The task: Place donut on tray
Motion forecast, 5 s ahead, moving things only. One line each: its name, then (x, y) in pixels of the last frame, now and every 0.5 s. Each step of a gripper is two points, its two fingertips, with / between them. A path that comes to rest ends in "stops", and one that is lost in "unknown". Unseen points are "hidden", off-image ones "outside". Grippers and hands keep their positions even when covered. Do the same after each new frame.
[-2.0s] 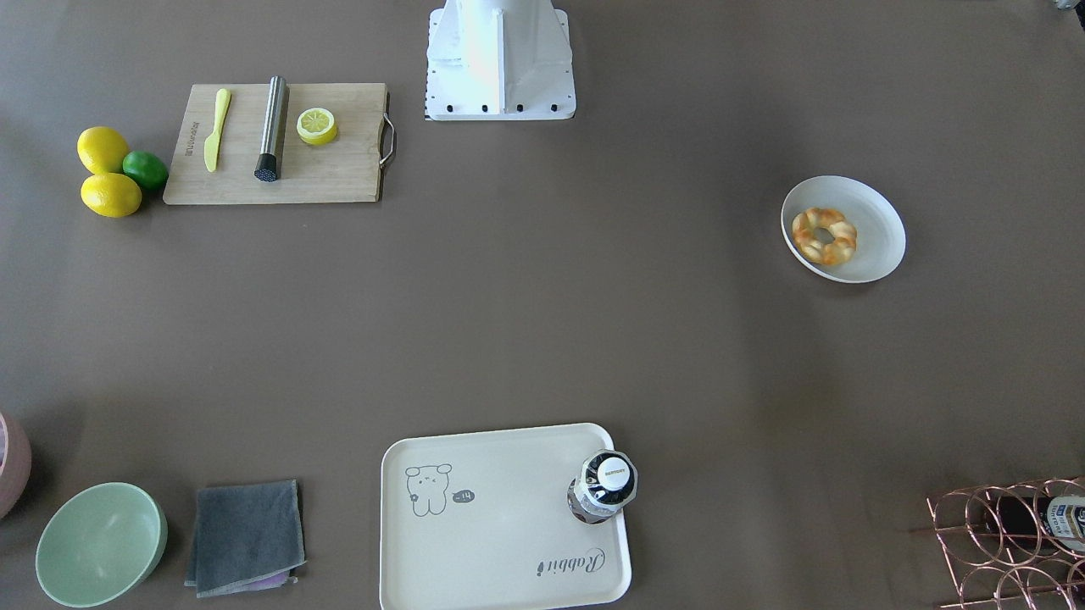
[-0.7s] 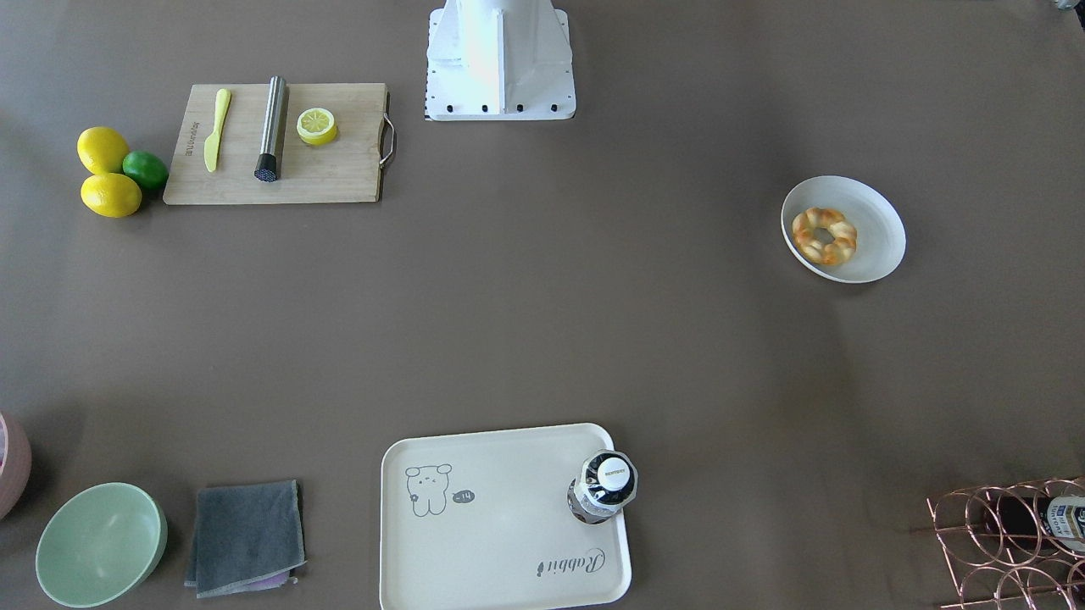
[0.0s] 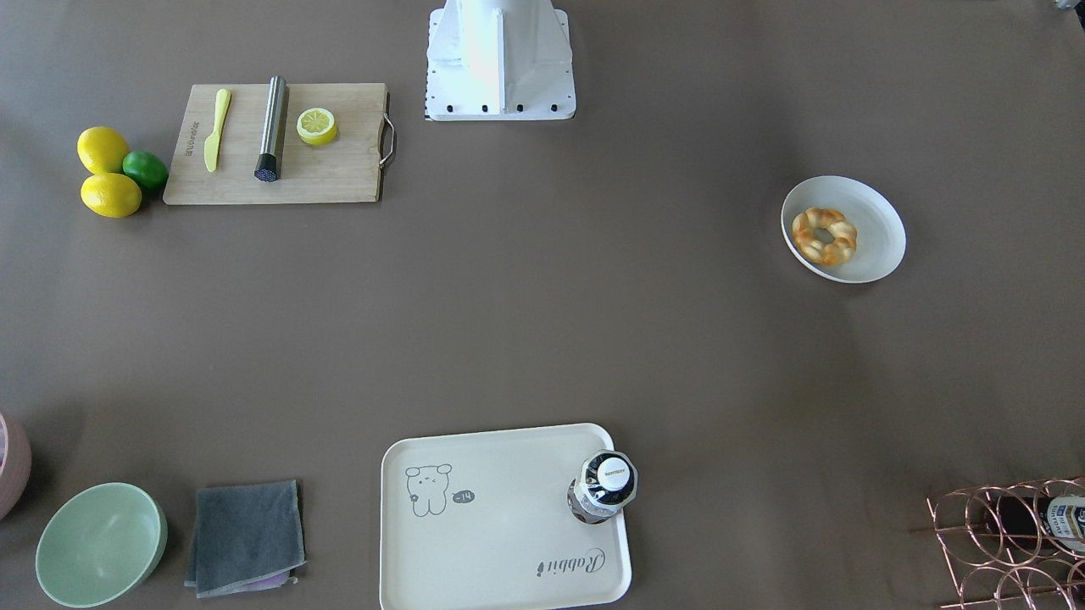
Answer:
white plate: (843, 229) (843, 229) (843, 229) (843, 229) (843, 229) (843, 229) (843, 229) (842, 229) (839, 231) (834, 236) (800, 242)
golden twisted donut: (824, 236) (824, 236) (824, 236) (824, 236) (824, 236) (824, 236) (824, 236) (823, 236) (820, 238) (814, 246) (780, 254)
robot's left gripper: outside outside outside (1083, 259)/(1026, 253) (971, 256)/(923, 249) (934, 254)/(890, 244) (918, 253)/(885, 244) (904, 251)/(883, 245) (894, 245)/(891, 245) (885, 244)/(884, 244) (860, 245)/(859, 244)

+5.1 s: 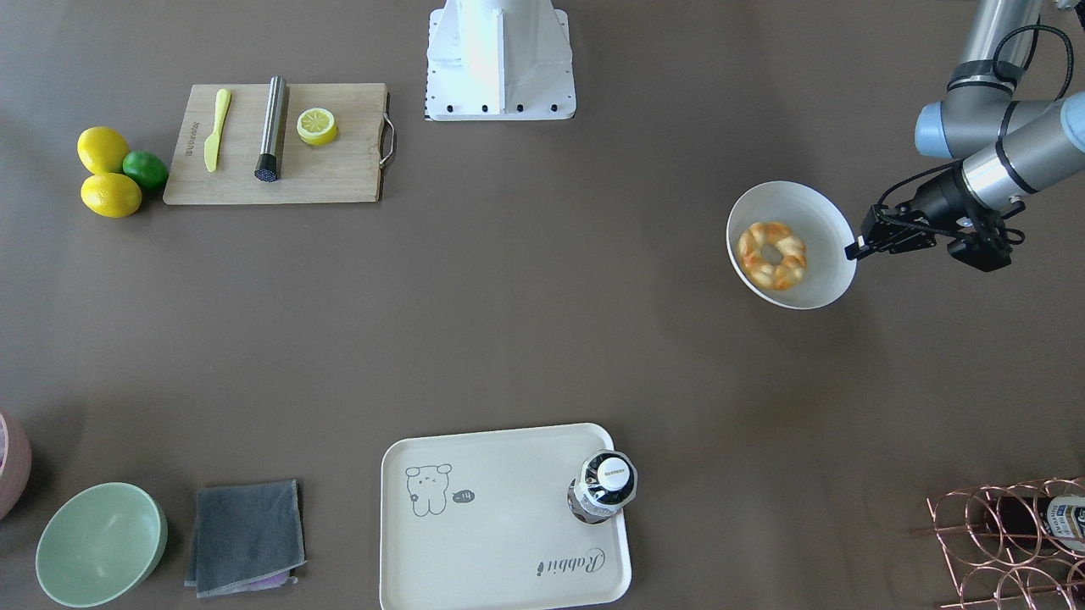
white plate: (792, 244) (725, 277) (630, 276) (548, 259) (508, 246) (477, 235) (472, 234) (467, 233) (464, 235) (458, 246) (442, 269)
golden twisted donut: (771, 256) (706, 292) (614, 294) (533, 280) (494, 267) (463, 257) (459, 256) (455, 255) (453, 255) (449, 265) (433, 287)
robot's left gripper: (850, 254)/(849, 253) (795, 289)/(794, 288) (709, 296)/(707, 295) (608, 251)/(606, 250) (557, 233)/(555, 233) (546, 231)/(543, 231) (545, 231)/(542, 230) (544, 229)/(541, 229) (545, 230)/(543, 230) (553, 233)/(537, 231) (578, 231)/(516, 220)
robot's right gripper: outside outside (23, 283)/outside (128, 284)/(59, 295) (302, 260)/(237, 270) (381, 235)/(319, 243) (402, 233)/(363, 237) (405, 233)/(372, 236) (391, 235)/(388, 235) stops

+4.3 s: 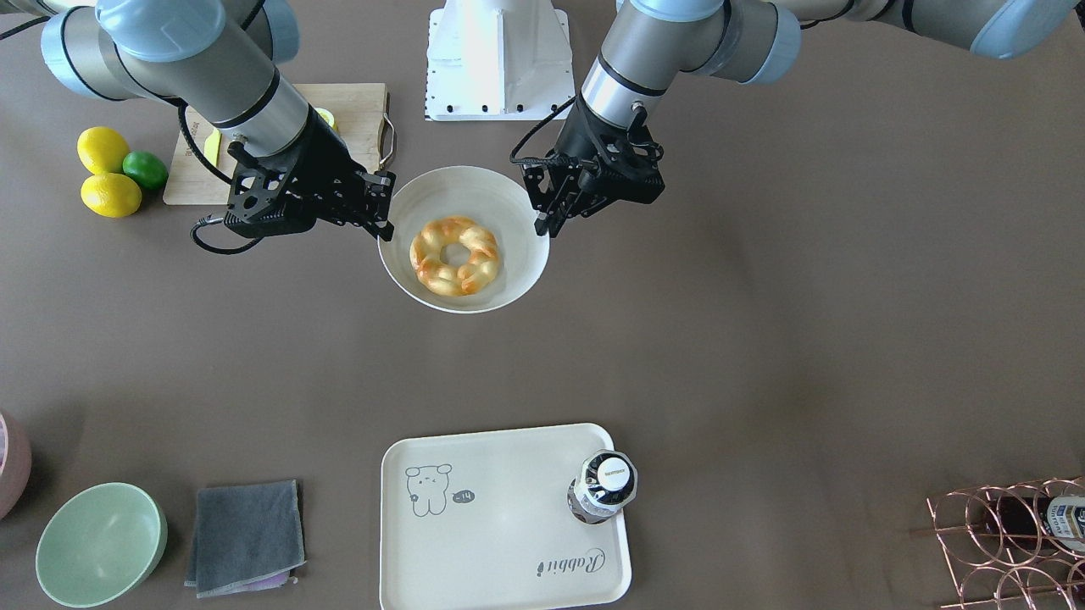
white plate: (463, 239) (447, 262) (431, 285) (409, 343) (431, 433) (450, 502) (460, 512) (470, 523) stops
golden twisted donut: (454, 258) (438, 280) (421, 302) (399, 357) (421, 447) (440, 515) (449, 522) stops
robot's left gripper: (546, 231)/(543, 231) (573, 232)/(520, 224) (579, 231)/(517, 221) (580, 230)/(518, 220) (585, 234)/(522, 224) (589, 238)/(526, 228) (593, 242)/(530, 232) (596, 244)/(532, 235) (604, 248)/(540, 239) (670, 255)/(600, 247) (827, 243)/(747, 241)
robot's right gripper: (389, 236)/(387, 236) (389, 240)/(386, 240) (370, 261)/(367, 261) (329, 339)/(326, 339) (331, 437)/(328, 436) (381, 487)/(378, 487) (403, 502)/(400, 501) (413, 508)/(388, 504) (407, 494)/(339, 481) (241, 433)/(165, 419) outside

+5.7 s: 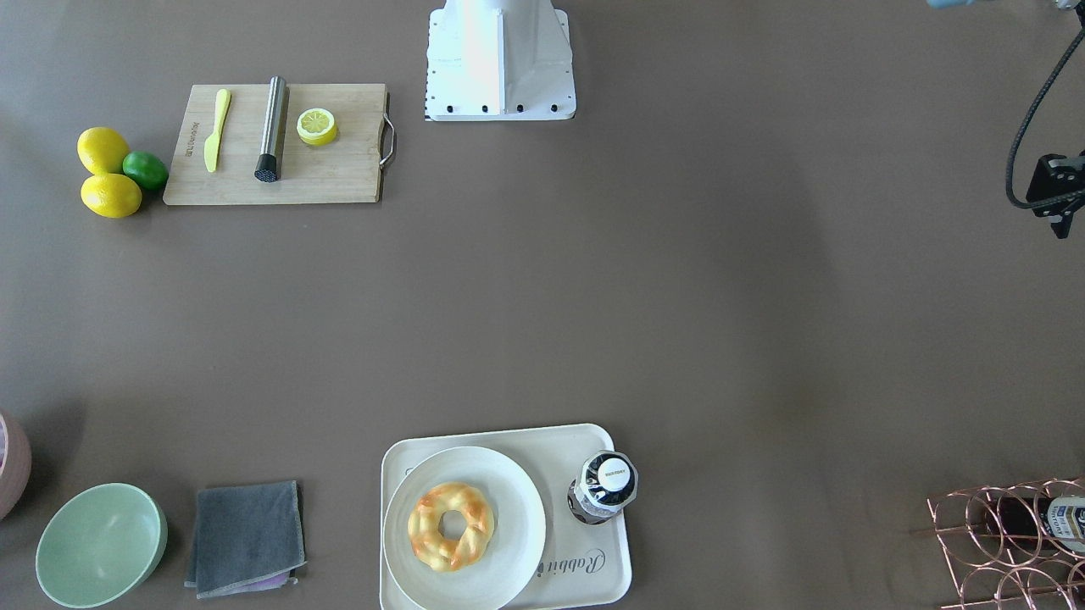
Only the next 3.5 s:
robot's left gripper: outside/(1053, 233) outside outside outside outside stops

